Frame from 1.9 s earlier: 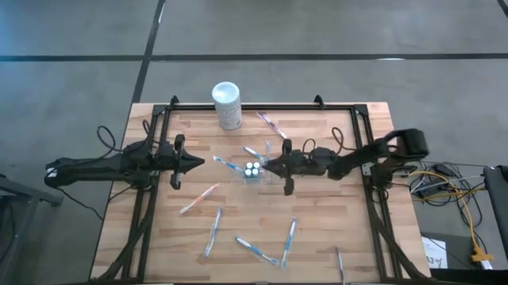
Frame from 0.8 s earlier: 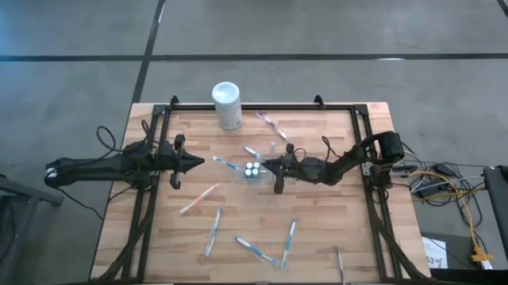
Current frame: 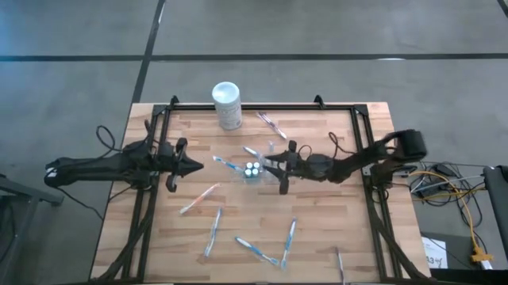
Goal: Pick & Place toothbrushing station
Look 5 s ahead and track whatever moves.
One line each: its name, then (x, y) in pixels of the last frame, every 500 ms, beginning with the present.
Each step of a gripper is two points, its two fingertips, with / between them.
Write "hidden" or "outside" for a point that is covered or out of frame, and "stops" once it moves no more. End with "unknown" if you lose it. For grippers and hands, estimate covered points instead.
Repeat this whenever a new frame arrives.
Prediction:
orange wrapped toothbrush: (199, 199) (199, 199) (199, 199) (199, 201) (199, 204) (199, 203) (206, 199) (217, 192) (222, 187) stops
robot's left gripper: (207, 167)/(207, 168) (204, 182)/(204, 182) (186, 195)/(187, 198) (183, 197)/(188, 207) (182, 201)/(186, 211) (184, 205)/(185, 206) (190, 199)/(190, 199) (198, 192)/(198, 192) (206, 185)/(206, 185) (208, 185)/(208, 185) (209, 182)/(210, 188)
robot's right gripper: (263, 166)/(265, 158) (287, 177)/(286, 170) (286, 188)/(285, 181) (275, 189)/(274, 182) (271, 190)/(270, 184) (270, 190)/(269, 183) (261, 197)/(258, 186) (235, 198)/(232, 183) (230, 193)/(228, 179) (230, 187)/(230, 185) (230, 187)/(230, 186)

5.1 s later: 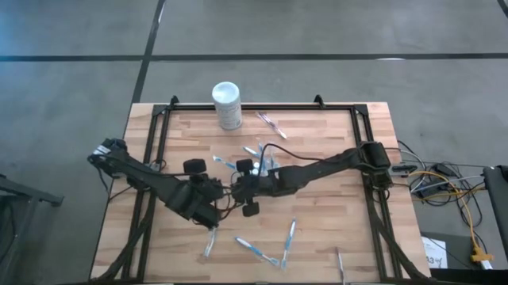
orange wrapped toothbrush: (226, 187) (235, 188) (257, 188) (260, 187) (262, 186) (264, 184) (261, 184) (238, 173) (227, 167) stops
robot's left gripper: (209, 180)/(210, 188) (198, 178)/(202, 188) (229, 179)/(232, 187) (245, 180)/(244, 190) (260, 178)/(259, 189) (268, 182)/(267, 192) (267, 184)/(267, 185) (244, 169)/(244, 171) (231, 162)/(231, 163) (234, 162)/(235, 163) (236, 162)/(237, 162)
robot's right gripper: (231, 187)/(231, 187) (250, 188)/(250, 188) (264, 186)/(264, 186) (268, 188)/(267, 188) (267, 186)/(267, 185) (266, 184)/(266, 182) (264, 184)/(263, 179) (272, 183)/(271, 172) (282, 183)/(280, 172) stops

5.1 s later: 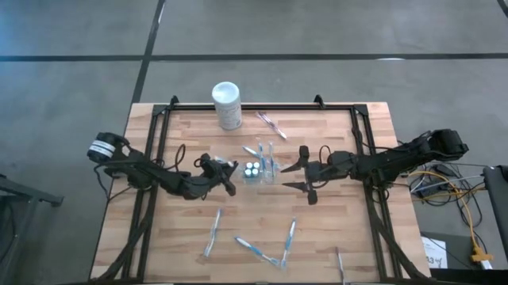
robot's left gripper: (236, 162)/(237, 163) (236, 160)/(241, 166) (225, 147)/(231, 158) (218, 192)/(217, 199) (211, 217)/(211, 218) stops
robot's right gripper: (282, 184)/(280, 173) (282, 184)/(280, 173) (282, 184)/(280, 173) (282, 185)/(281, 174) (282, 182)/(281, 171) (286, 140)/(290, 134) (282, 145)/(285, 140) (279, 140)/(283, 135) (279, 132)/(283, 126) (278, 131)/(282, 124) (284, 132)/(285, 130)

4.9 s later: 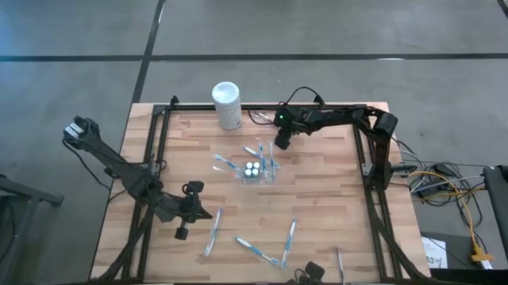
purple wrapped toothbrush: (272, 122) (275, 114) (273, 128) (266, 153) (253, 169) (250, 172) (250, 172) (249, 171) (248, 170) (240, 170) (246, 168)
robot's left gripper: (212, 218)/(212, 218) (212, 218)/(212, 219) (220, 202)/(220, 202) (219, 180)/(221, 191) (224, 163)/(229, 183) (235, 165)/(237, 184) (237, 169)/(237, 173) (236, 169)/(236, 171) (236, 166)/(236, 168) (230, 165)/(230, 167) (244, 169)/(244, 170)
robot's right gripper: (282, 133)/(284, 129) (289, 126)/(289, 126) (288, 131)/(288, 131) (287, 156)/(287, 156) (272, 165)/(272, 165) (269, 164)/(268, 164) (269, 164)/(269, 164) (269, 165)/(268, 163) (273, 167)/(274, 158) (286, 182)/(286, 170) (282, 177)/(281, 163)

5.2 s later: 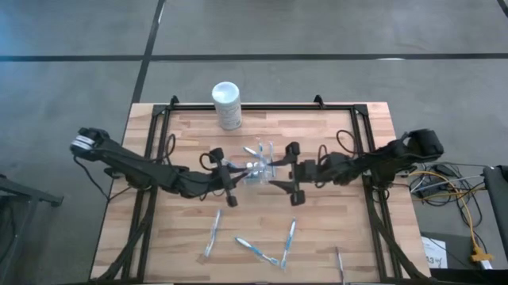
purple wrapped toothbrush: (252, 167) (257, 165) (257, 165) (259, 169) (263, 164) (267, 159) stops
robot's left gripper: (249, 169)/(249, 170) (253, 165)/(254, 166) (253, 164)/(254, 166) (252, 166)/(255, 173) (235, 177)/(237, 186) (216, 191)/(216, 191) (213, 190)/(213, 190) stops
robot's right gripper: (270, 181)/(268, 165) (260, 179)/(259, 162) (259, 173)/(259, 165) (261, 169)/(261, 168) (273, 159)/(273, 159) (269, 157)/(269, 157) (264, 159)/(264, 159) (262, 164)/(263, 163) (263, 166)/(264, 162) (271, 169)/(272, 162) (291, 174)/(292, 167)

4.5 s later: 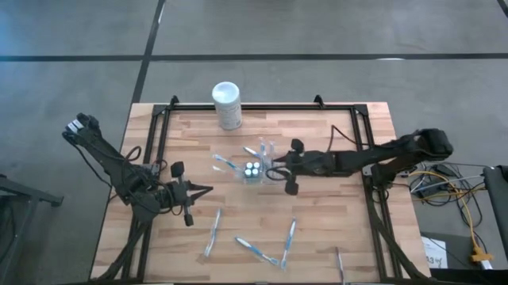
blue wrapped toothbrush: (261, 157) (261, 157) (261, 157) (261, 157) (266, 158) (270, 158) (275, 159) (279, 162) stops
robot's right gripper: (271, 169)/(272, 162) (291, 174)/(292, 167) (286, 173)/(287, 162) (281, 173)/(283, 162) (279, 172)/(280, 164) (280, 167)/(280, 166) (294, 168)/(294, 168) (307, 174)/(308, 173) (309, 171)/(312, 163) (294, 167)/(296, 158) (295, 172)/(295, 166)

